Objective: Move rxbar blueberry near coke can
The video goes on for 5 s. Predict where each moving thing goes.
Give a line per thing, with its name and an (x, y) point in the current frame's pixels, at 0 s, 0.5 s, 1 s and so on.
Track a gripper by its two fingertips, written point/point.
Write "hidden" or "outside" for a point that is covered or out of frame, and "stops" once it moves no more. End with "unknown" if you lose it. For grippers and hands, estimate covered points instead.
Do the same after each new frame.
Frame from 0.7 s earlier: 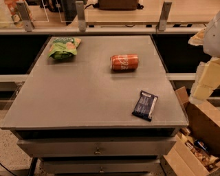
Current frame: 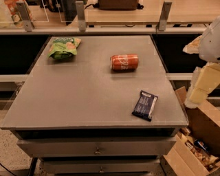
dark blue snack bar: (145, 106) (145, 106) (145, 106) (145, 106) (145, 106) (145, 106) (145, 106) (145, 106) (145, 106) (143, 109) (143, 111)
yellow-fingered robot gripper: (183, 50)/(188, 106) (175, 65)/(177, 119) (167, 80)/(166, 131) (163, 84)/(160, 136) (163, 84)/(160, 136) (160, 84)/(155, 135) (156, 84)/(150, 133) (151, 87)/(144, 130) (146, 90)/(139, 127) (142, 93)/(137, 125) (139, 97)/(137, 125)

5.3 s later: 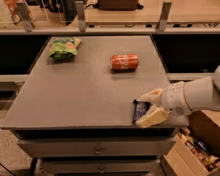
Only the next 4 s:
dark blue snack bar: (142, 113) (143, 111) (142, 103) (142, 94) (141, 85) (143, 81) (145, 77) (146, 75) (147, 77)
yellow-fingered robot gripper: (138, 99)/(137, 124) (138, 98)/(137, 121) (138, 91)/(136, 113) (137, 82)/(135, 103) (136, 73)/(134, 93) (140, 70)/(135, 88) (143, 67)/(136, 83) (147, 63)/(137, 81) (154, 59)/(136, 81)

